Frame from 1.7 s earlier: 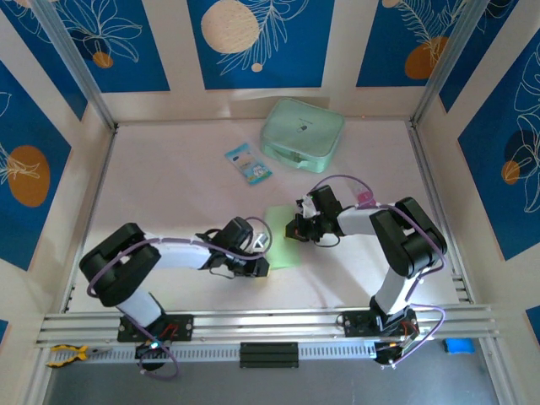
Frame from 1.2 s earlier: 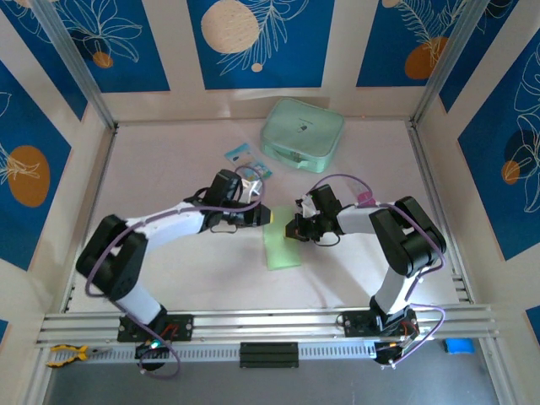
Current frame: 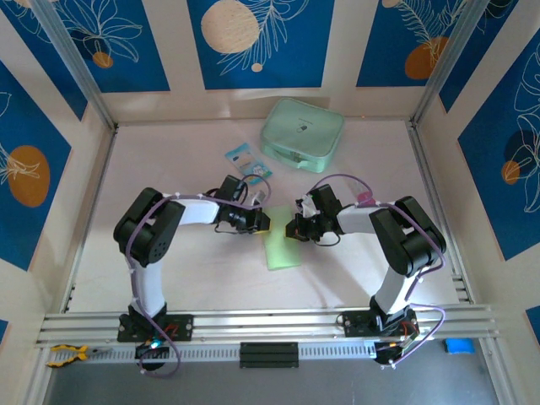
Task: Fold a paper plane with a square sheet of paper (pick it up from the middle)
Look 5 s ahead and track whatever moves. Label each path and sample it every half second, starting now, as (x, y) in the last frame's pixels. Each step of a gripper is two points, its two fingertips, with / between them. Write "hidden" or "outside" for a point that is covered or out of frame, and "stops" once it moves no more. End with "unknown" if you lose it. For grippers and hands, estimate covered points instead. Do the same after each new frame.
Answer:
robot's left gripper: (269, 229)/(271, 229) (266, 225)/(268, 225) (269, 217)/(271, 216) (266, 218)/(268, 217) (261, 211)/(263, 211) (254, 204)/(257, 203) (270, 213)/(273, 213) (277, 224)/(279, 224) stops
robot's right gripper: (287, 236)/(288, 236) (287, 236)/(288, 236) (288, 236)/(288, 236) (288, 236)/(288, 236) (288, 236)/(289, 236) (288, 235)/(289, 236) (294, 231)/(301, 235) (295, 248)/(302, 252) (298, 255)/(307, 260) (295, 251)/(303, 257) (292, 240)/(298, 246)

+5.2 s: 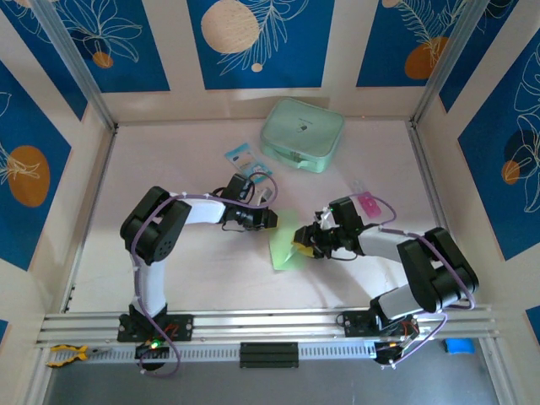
robot's left gripper: (276, 227)/(279, 226) (276, 227)/(279, 226) (276, 227)/(280, 226) (276, 227)/(280, 226) (276, 223)/(283, 222) (271, 222)/(279, 223) (285, 251)/(294, 262) (289, 252)/(299, 271) (286, 245)/(295, 261) (291, 251)/(293, 254) (292, 246)/(293, 246)
robot's right gripper: (293, 242)/(299, 248) (294, 244)/(302, 252) (293, 241)/(299, 247) (294, 236)/(297, 240) (295, 240)/(296, 241) (298, 238)/(298, 238) (294, 232)/(296, 234) (293, 230)/(295, 233) (293, 230)/(295, 233) (293, 230)/(296, 233) (309, 230)/(313, 233)

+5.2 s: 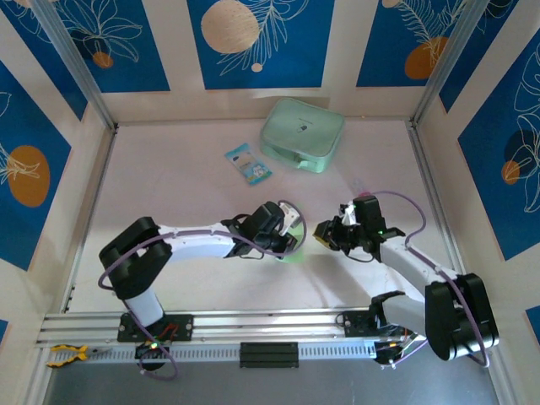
robot's left gripper: (294, 243)/(295, 244) (295, 247)/(296, 247) (295, 247)/(296, 247) (294, 247)/(294, 248) (293, 247)/(293, 247) (284, 246)/(285, 246) (278, 247)/(278, 247) (275, 246)/(276, 246) stops
robot's right gripper: (314, 234)/(317, 237) (307, 254)/(308, 254) (303, 258)/(303, 259) (306, 257)/(306, 258) (298, 255)/(299, 256) stops

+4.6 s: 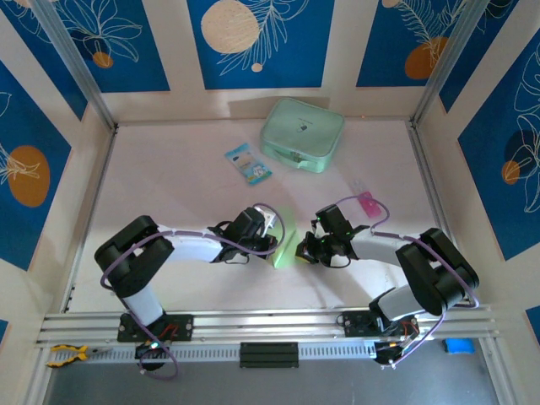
robot's right gripper: (297, 256)/(298, 256) (297, 256)/(297, 256) (297, 256)/(297, 256) (297, 256)/(297, 256) (297, 256)/(297, 256) (297, 256)/(297, 256) (297, 256)/(297, 256) (292, 242)/(292, 243) (281, 237)/(281, 237) (287, 246)/(288, 247) (290, 237)/(290, 237)

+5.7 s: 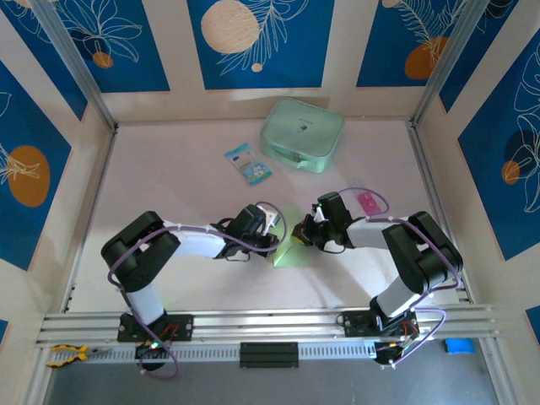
robot's left gripper: (276, 244)/(276, 244) (276, 244)/(276, 245) (276, 244)/(276, 244) (276, 244)/(277, 244) (274, 233)/(279, 234) (289, 247)/(289, 247) (289, 255)/(290, 255) (285, 261)/(286, 261) (277, 268)/(277, 268) (284, 254)/(284, 254) (286, 256)/(286, 256)

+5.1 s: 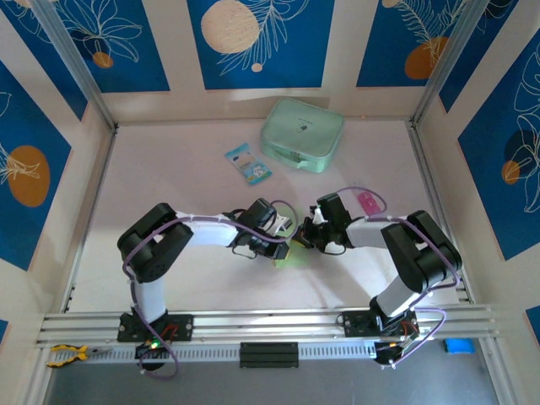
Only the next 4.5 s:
robot's right gripper: (293, 238)/(293, 239) (289, 242)/(289, 242) (303, 231)/(303, 231) (305, 222)/(306, 222) (299, 236)/(299, 236) stops

